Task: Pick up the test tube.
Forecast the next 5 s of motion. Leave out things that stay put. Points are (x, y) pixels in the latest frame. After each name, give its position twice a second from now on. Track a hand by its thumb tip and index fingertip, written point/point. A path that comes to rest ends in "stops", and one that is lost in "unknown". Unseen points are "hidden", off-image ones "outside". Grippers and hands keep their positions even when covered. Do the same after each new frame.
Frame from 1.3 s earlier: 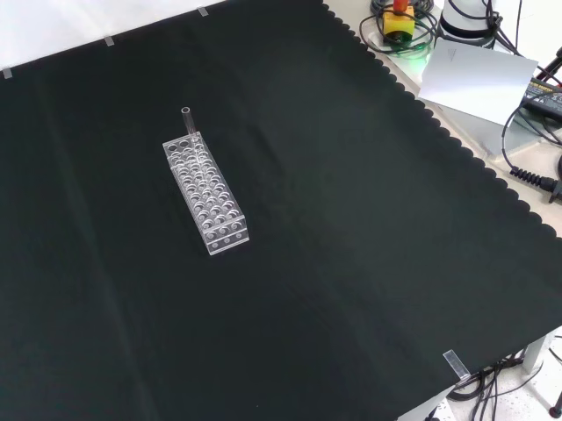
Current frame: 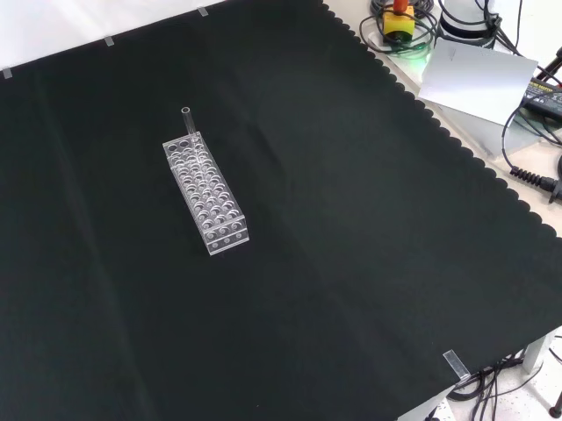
five-fingered robot hand: outside outside (235, 51)/(165, 39) (216, 82)/(149, 74) (205, 99)/(143, 93) (205, 106)/(149, 100) (209, 114)/(154, 112) (212, 119)/(159, 120) (210, 123)/(165, 121) (206, 124)/(173, 120) (202, 125)/(182, 118)

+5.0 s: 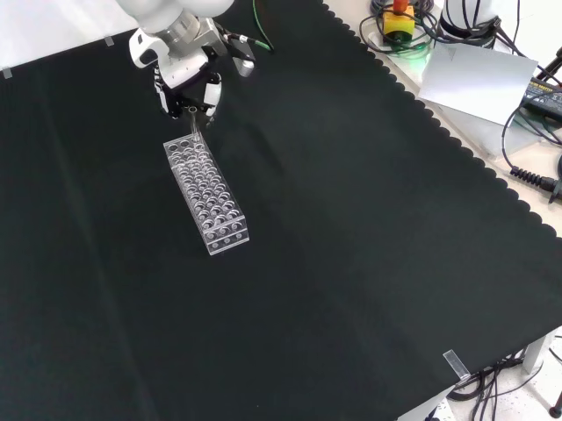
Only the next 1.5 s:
clear glass test tube: (196, 134) (188, 125) (176, 106) (167, 81)
five-fingered robot hand: (202, 125)/(182, 118) (192, 113)/(172, 107) (183, 95)/(163, 88) (175, 66)/(154, 60)

